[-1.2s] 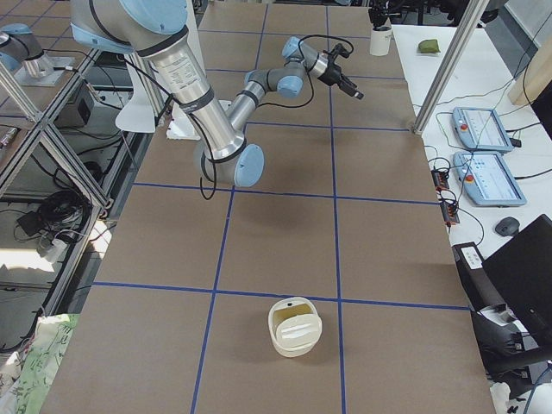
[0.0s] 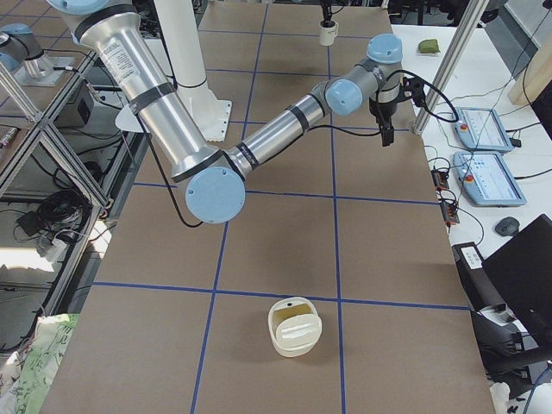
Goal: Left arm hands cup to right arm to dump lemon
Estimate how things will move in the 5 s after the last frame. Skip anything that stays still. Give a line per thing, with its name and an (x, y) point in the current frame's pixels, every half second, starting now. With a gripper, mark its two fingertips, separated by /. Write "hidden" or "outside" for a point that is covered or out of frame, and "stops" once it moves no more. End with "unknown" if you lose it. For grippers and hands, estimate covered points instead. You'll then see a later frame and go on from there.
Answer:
white cup: (328, 34) (310, 41) (305, 45) (301, 47) stops
robot's left gripper: (324, 29)/(324, 29) (306, 38)/(306, 38) (299, 42)/(299, 43) (297, 41)/(298, 45) (303, 29)/(304, 38) (319, 12)/(319, 21) outside/(323, 4) outside outside/(315, 2) outside outside
robot's right gripper: (379, 124)/(385, 146) (365, 140)/(370, 162) (360, 144)/(366, 166) (359, 144)/(365, 167) (358, 151)/(365, 173) (354, 182)/(366, 205) (317, 243)/(327, 272) (306, 265)/(313, 295) (310, 264)/(314, 295) (311, 260)/(314, 291) (311, 258)/(315, 289)

